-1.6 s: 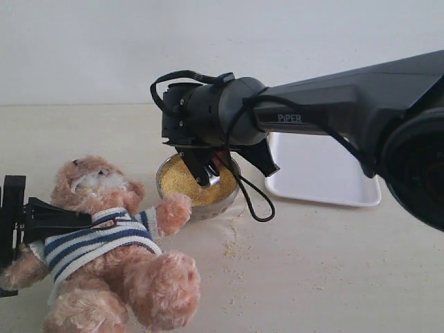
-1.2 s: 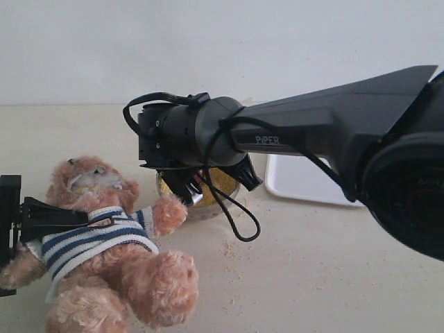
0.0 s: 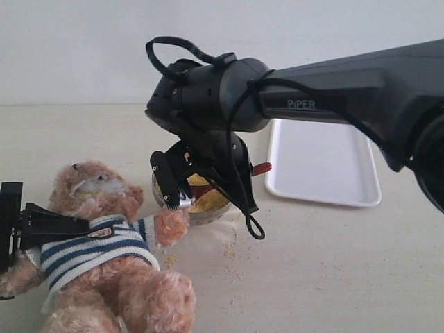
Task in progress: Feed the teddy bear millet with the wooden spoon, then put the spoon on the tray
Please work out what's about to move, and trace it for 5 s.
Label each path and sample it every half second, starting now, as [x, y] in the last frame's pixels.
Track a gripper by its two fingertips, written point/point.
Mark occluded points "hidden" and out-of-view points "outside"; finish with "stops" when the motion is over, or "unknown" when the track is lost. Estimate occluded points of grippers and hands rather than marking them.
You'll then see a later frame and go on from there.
teddy bear in striped sweater: [106, 262] [112, 266] [117, 269] [126, 268] [137, 265] [138, 262] stops
dark red wooden spoon: [215, 185] [210, 176] [205, 168] [193, 163] [175, 159] [169, 168] [172, 162] [173, 156] [171, 153] [186, 164] [182, 162]
robot's left gripper: [91, 253]/[97, 228] [91, 253]/[97, 229] [107, 265]/[114, 242] [107, 258]/[114, 235] [129, 259]/[136, 236] [129, 255]/[135, 231] stops
robot's right gripper: [243, 185]/[239, 178] [251, 187]/[248, 179] [242, 174]/[241, 166] [232, 177]/[232, 169] [204, 181]/[206, 173] [203, 182]/[203, 173] [205, 173]/[205, 163] [203, 166]/[202, 156] [198, 163]/[197, 153] [213, 168]/[211, 158] [207, 164]/[206, 154]

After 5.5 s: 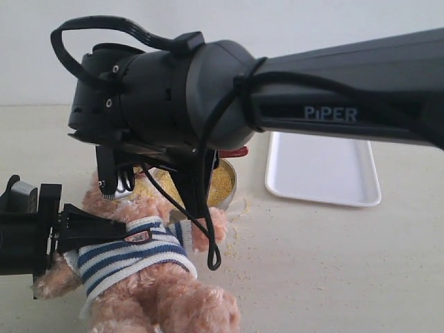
teddy bear in striped sweater: [138, 261] [138, 261] [138, 261] [130, 255] [119, 248] [120, 257] [123, 268] [122, 269] [122, 269] [122, 270] [124, 274]
dark red wooden spoon: [184, 161] hidden hidden hidden [241, 123] [227, 142] [207, 165] [193, 176] [202, 171] [217, 160] [222, 159]
robot's left gripper: [129, 254]/[135, 231] [129, 254]/[135, 231] [129, 254]/[135, 231] [117, 248]/[123, 224] [99, 239]/[103, 214] [101, 276]/[107, 248] [101, 268]/[105, 241] stops
robot's right gripper: [210, 163]/[208, 152] [194, 151]/[191, 140] [191, 140]/[188, 129] [211, 139]/[209, 128] [266, 116]/[261, 108] [244, 121]/[237, 115] [232, 139]/[225, 134] [215, 146]/[208, 142] [222, 159]/[215, 154] [242, 150]/[236, 145] [257, 156]/[251, 149]

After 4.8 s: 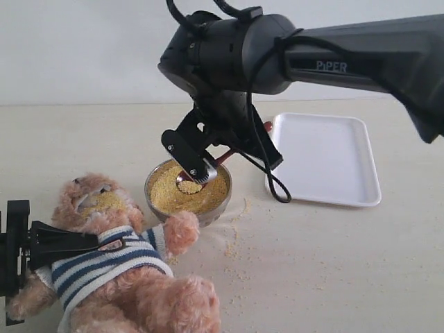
teddy bear in striped sweater: [122, 271] [126, 279] [134, 288] [141, 293] stops
dark red wooden spoon: [222, 158] [221, 160] [224, 161] [225, 165] [217, 170] [204, 164] [207, 180] [187, 196] [184, 200] [189, 207] [186, 204]
robot's left gripper: [101, 269]/[106, 243] [111, 276]/[117, 251] [114, 278]/[120, 253] [133, 286]/[141, 262] [133, 286]/[141, 262] [133, 288]/[141, 264] [133, 287]/[141, 264] stops
robot's right gripper: [250, 150]/[244, 144] [251, 166]/[247, 160] [247, 165]/[245, 158] [254, 182]/[254, 175] [240, 190]/[242, 183] [222, 190]/[227, 184] [223, 208]/[229, 202] [202, 231]/[207, 222] [212, 223]/[215, 212] [217, 223]/[219, 211] [212, 213]/[213, 201]

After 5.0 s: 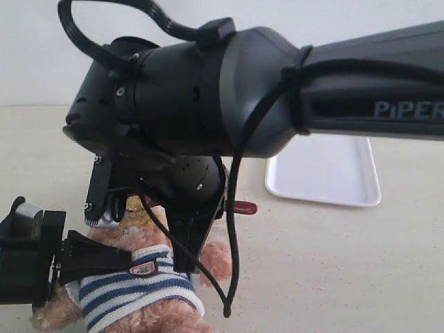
teddy bear in striped sweater: [142, 291] [142, 291] [142, 291] [140, 292] [125, 254] [97, 271] [92, 265] [88, 262] stops
dark red wooden spoon: [186, 204] hidden hidden hidden [345, 73] [337, 65] stops
robot's left gripper: [134, 284]/[141, 261] [134, 285]/[141, 262] [134, 286]/[141, 263] [132, 283]/[139, 261] [118, 244]/[125, 225] [100, 253]/[109, 239] [81, 250]/[91, 235] [82, 254]/[95, 233] [78, 258]/[101, 219] [21, 200]/[34, 145] [10, 108]/[9, 102]
robot's right gripper: [212, 213]/[213, 201] [197, 201]/[197, 189] [197, 181]/[195, 169] [224, 176]/[225, 163] [362, 110]/[371, 101] [353, 102]/[363, 94] stops

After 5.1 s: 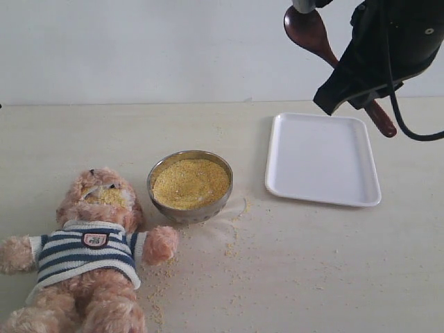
dark red wooden spoon: [339, 67] [336, 79] [334, 91] [332, 102] [330, 95] [346, 80] [368, 84] [346, 111] [325, 139] [317, 157] [317, 158]
robot's left gripper: [3, 101]/[2, 97] outside outside outside outside outside outside outside stops
robot's right gripper: [353, 104]/[363, 96] [353, 104]/[363, 97] [356, 108]/[366, 100] [343, 135]/[352, 129] [341, 127]/[352, 121] [347, 107]/[357, 103] [375, 116]/[384, 112] [334, 155]/[342, 152] [326, 165]/[333, 163] [322, 166]/[335, 161] [354, 127]/[355, 126]

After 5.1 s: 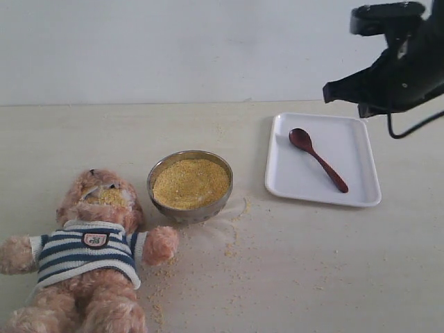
robot's right gripper: [363, 113]/[364, 113] outside outside outside outside outside stops

